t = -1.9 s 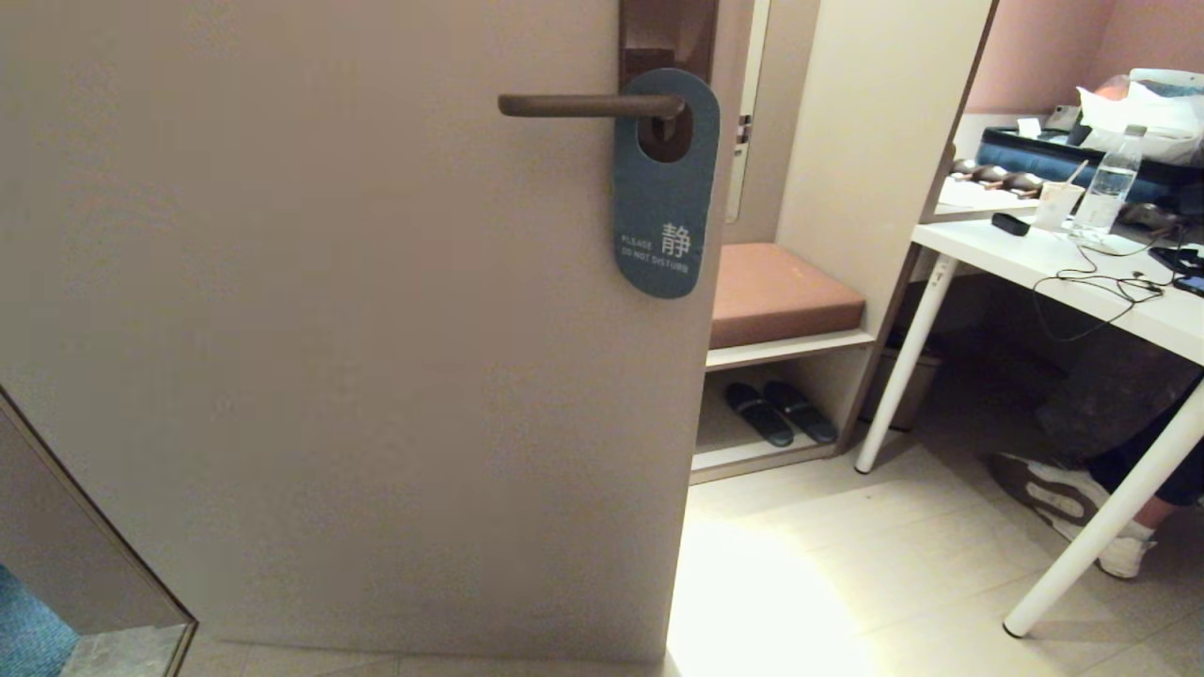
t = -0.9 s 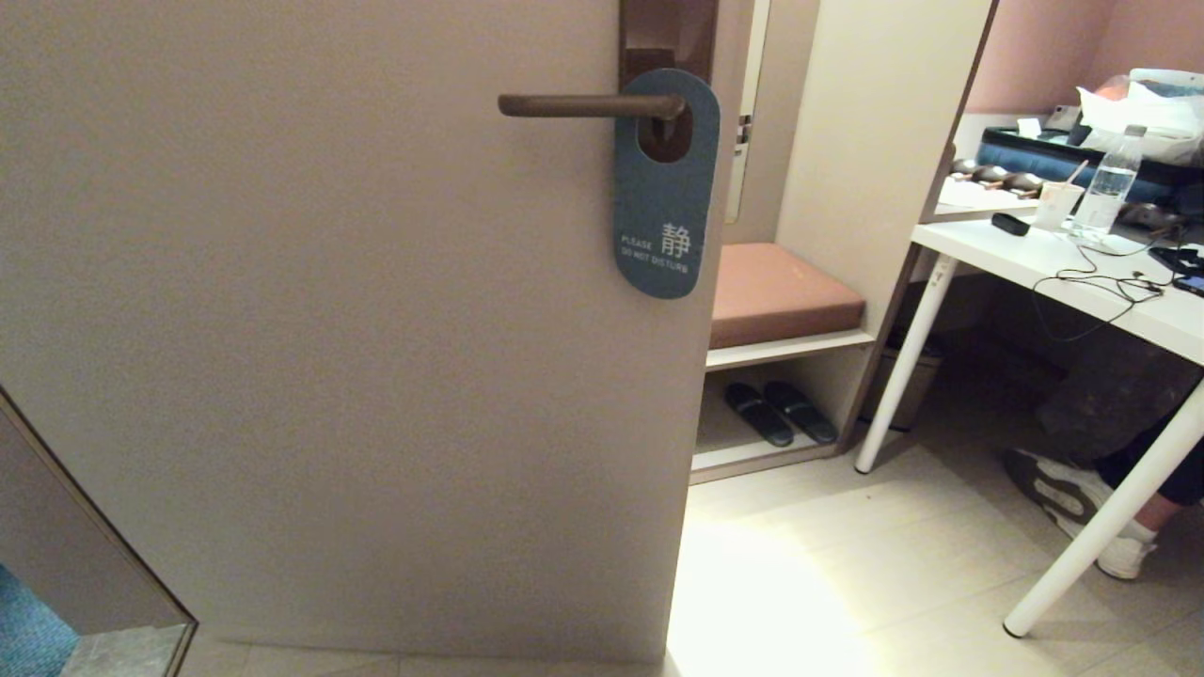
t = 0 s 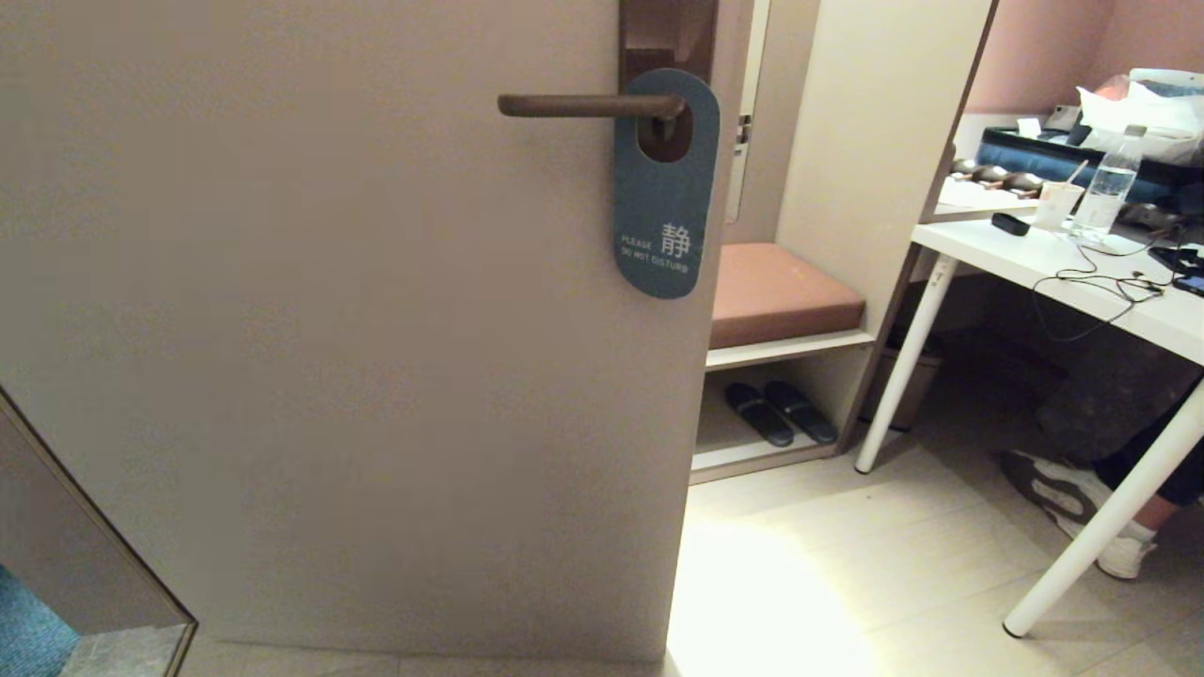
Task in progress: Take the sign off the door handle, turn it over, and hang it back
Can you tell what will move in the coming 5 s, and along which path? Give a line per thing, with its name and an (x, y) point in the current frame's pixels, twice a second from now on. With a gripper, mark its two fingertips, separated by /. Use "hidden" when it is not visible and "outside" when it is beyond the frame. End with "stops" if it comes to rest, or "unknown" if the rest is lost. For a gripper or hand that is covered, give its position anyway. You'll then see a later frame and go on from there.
robot's right gripper: outside outside outside (1103, 246)/(1104, 245) (908, 191)/(909, 190) (818, 205)/(818, 204) (782, 239)/(803, 214) (747, 231)/(784, 193) (695, 236)/(738, 193) (669, 241)/(716, 201) (635, 241)/(691, 208)

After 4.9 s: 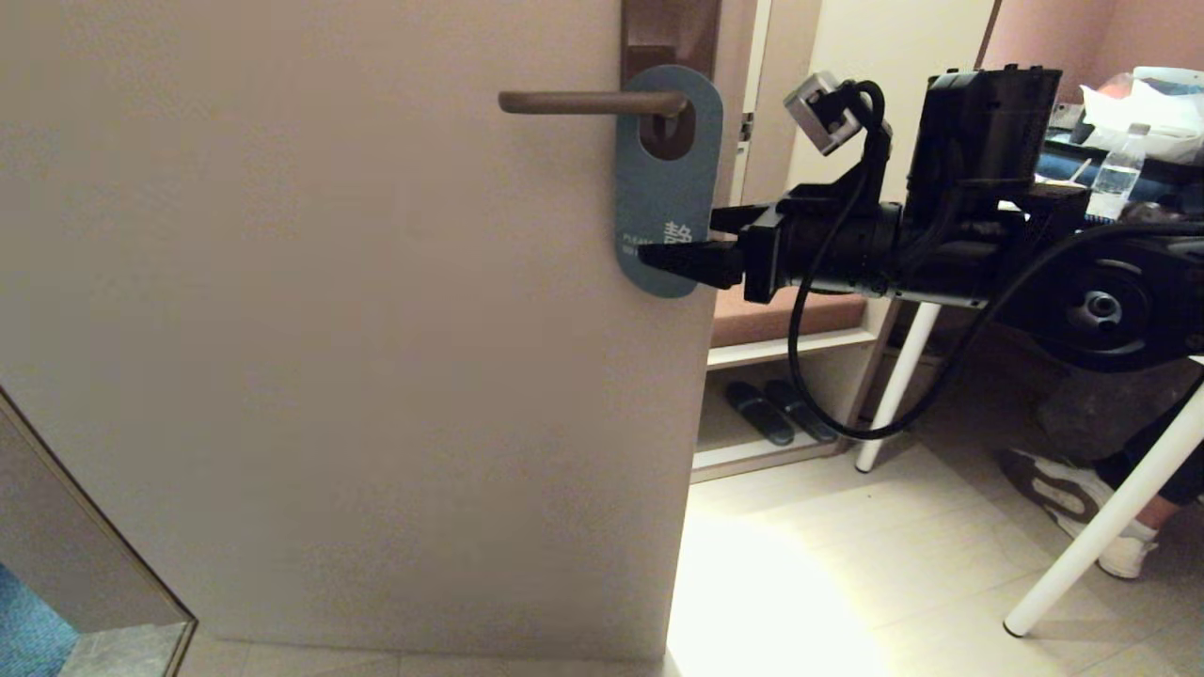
blue do-not-disturb sign: (666, 182) (666, 182) (666, 182) (665, 182) (666, 181) (659, 178) (642, 173) (624, 164) (603, 154) (584, 158) (537, 161)
robot's right gripper: (638, 244)/(693, 210) (619, 229)/(679, 198) (614, 226)/(674, 194) (631, 216)/(660, 201) (647, 206)/(649, 205) (646, 201)/(648, 200) (624, 200)/(626, 199) (600, 178)/(603, 177) (579, 176)/(582, 175) (562, 179)/(564, 179) (514, 179)/(517, 179)

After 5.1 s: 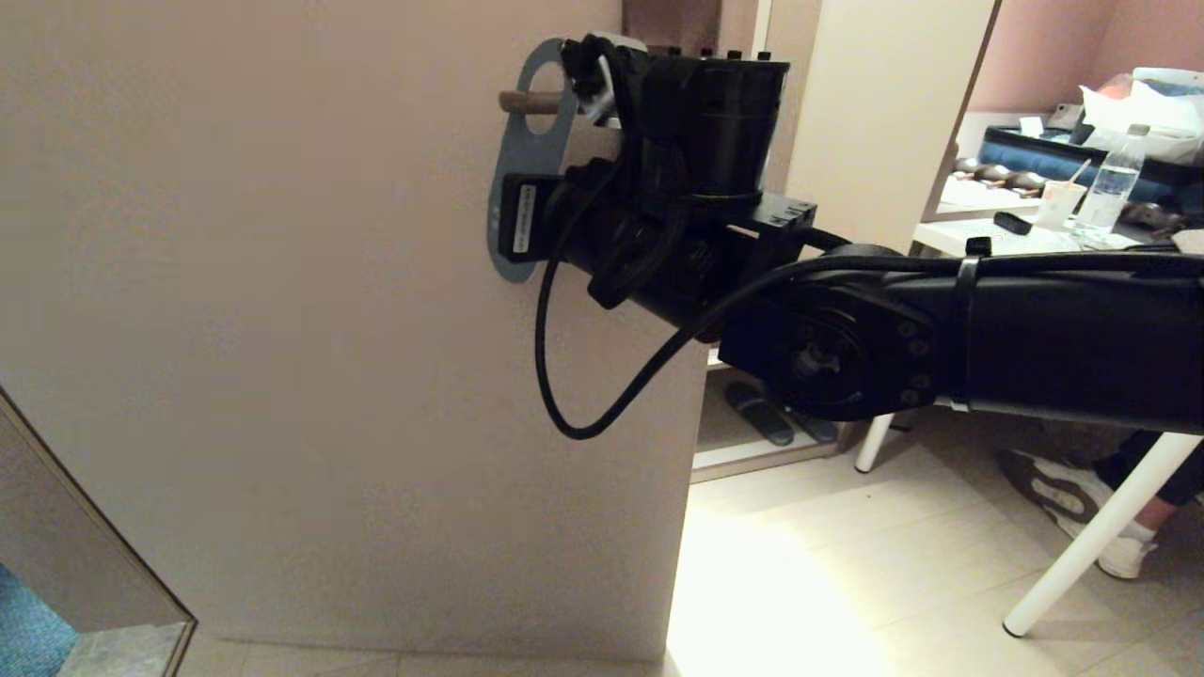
blue do-not-disturb sign: (530, 162) (511, 176) (487, 186) (499, 226) (582, 276) (664, 277) (683, 282) (685, 288) (681, 288) (672, 294) (661, 304)
robot's right gripper: (509, 177)/(512, 177) (495, 195)/(498, 195) (467, 204)/(470, 204) (471, 244)/(474, 243) (564, 305)/(567, 304) (652, 302)/(654, 300) (666, 296)/(669, 295) (668, 314)/(671, 313) (660, 322)/(661, 320) (637, 335)/(638, 333) (630, 348)/(631, 346)

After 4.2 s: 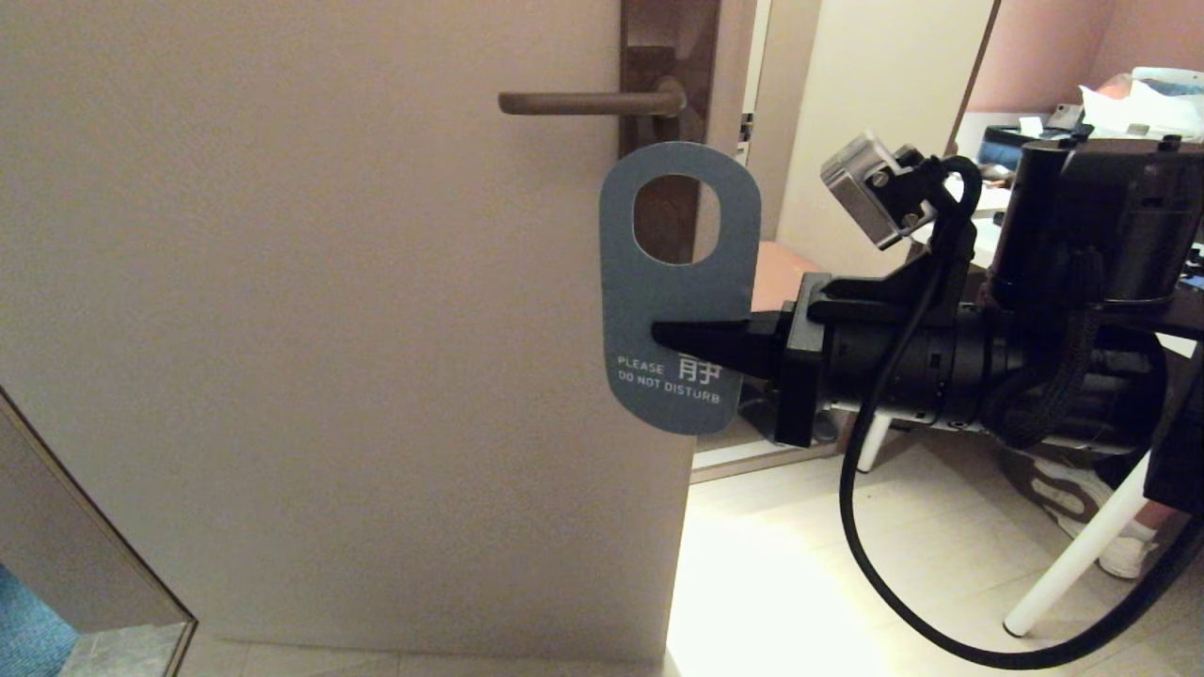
blue do-not-disturb sign: (679, 288) (668, 298) (656, 308) (647, 314) (649, 306) (649, 287) (610, 266) (572, 263) (545, 286) (526, 291) (501, 287)
robot's left gripper: outside outside outside outside outside (120, 538)/(121, 540) (275, 486)/(276, 488) (302, 460)/(332, 501) (351, 441)/(398, 505) (392, 368)/(449, 416) (414, 377)/(479, 422)
robot's right gripper: (654, 322)/(655, 320) (634, 343)/(635, 341) (629, 349)/(631, 347) (629, 347)/(631, 345) (630, 339)/(631, 337) (628, 324)/(629, 322) (587, 306)/(589, 304) (546, 307)/(548, 304) (532, 333)/(533, 331) (509, 326)/(511, 323) (486, 332)/(488, 330)

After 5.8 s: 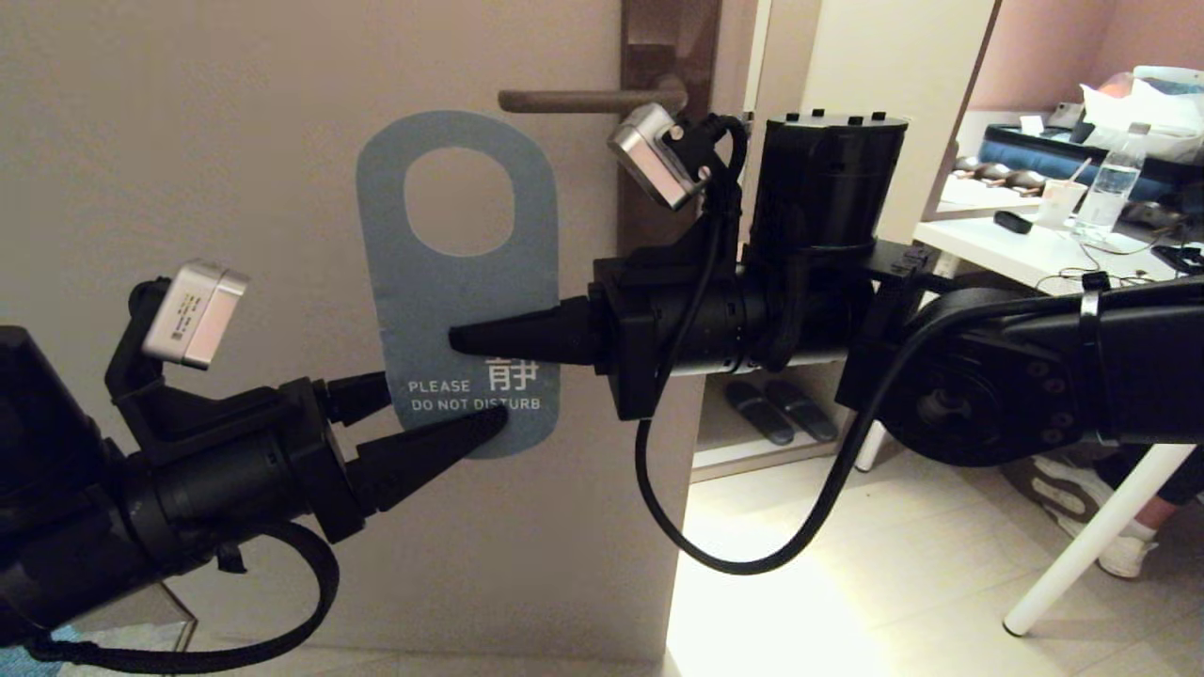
blue do-not-disturb sign: (463, 284) (463, 312) (463, 338) (462, 343) (442, 348) (431, 357) (432, 354) (439, 336) (441, 329) (432, 331) (416, 340)
robot's left gripper: (438, 373)/(500, 417) (451, 393)/(505, 446) (461, 402)/(503, 469) (460, 399)/(501, 468) (463, 401)/(501, 476) (462, 401)/(500, 478) (466, 415)/(491, 466) (476, 437)/(478, 440) (475, 435)/(476, 438) (470, 438)/(471, 440) (459, 453)/(459, 456)
robot's right gripper: (446, 330)/(447, 328) (441, 361)/(442, 359) (448, 385)/(449, 383) (446, 391)/(447, 389) (426, 402)/(427, 400) (417, 413)/(418, 410) (419, 413)/(419, 410) (420, 415)/(420, 412) (419, 419)/(420, 416) (409, 460)/(427, 393) (442, 456)/(461, 375)

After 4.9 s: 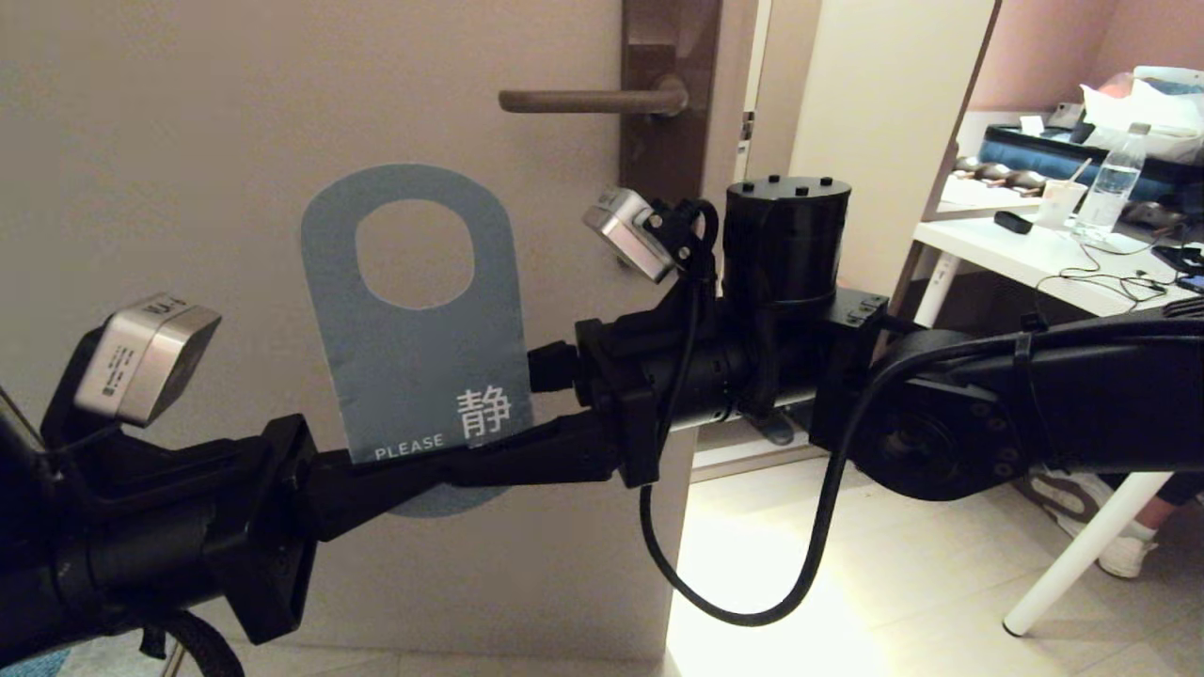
blue do-not-disturb sign: (418, 340) (402, 336) (388, 328) (381, 327) (374, 330) (359, 329) (343, 318) (319, 301) (294, 285) (268, 270) (248, 290)
robot's left gripper: (461, 451)/(462, 454) (446, 447)/(448, 450) (436, 437)/(437, 439) (430, 435)/(432, 437) (425, 441)/(426, 443) (419, 447)/(420, 449) (403, 432)/(404, 435) (381, 407)/(382, 409) (366, 398)/(367, 400) (352, 393)/(353, 395) (341, 414)/(342, 417)
robot's right gripper: (431, 464)/(451, 380) (500, 413)/(518, 344) (521, 413)/(539, 339) (531, 407)/(548, 324) (543, 383)/(549, 345) (559, 330)/(560, 329) (652, 350)/(653, 349) (813, 327)/(814, 326) (999, 479)/(1000, 478) (1134, 599)/(1136, 599) outside

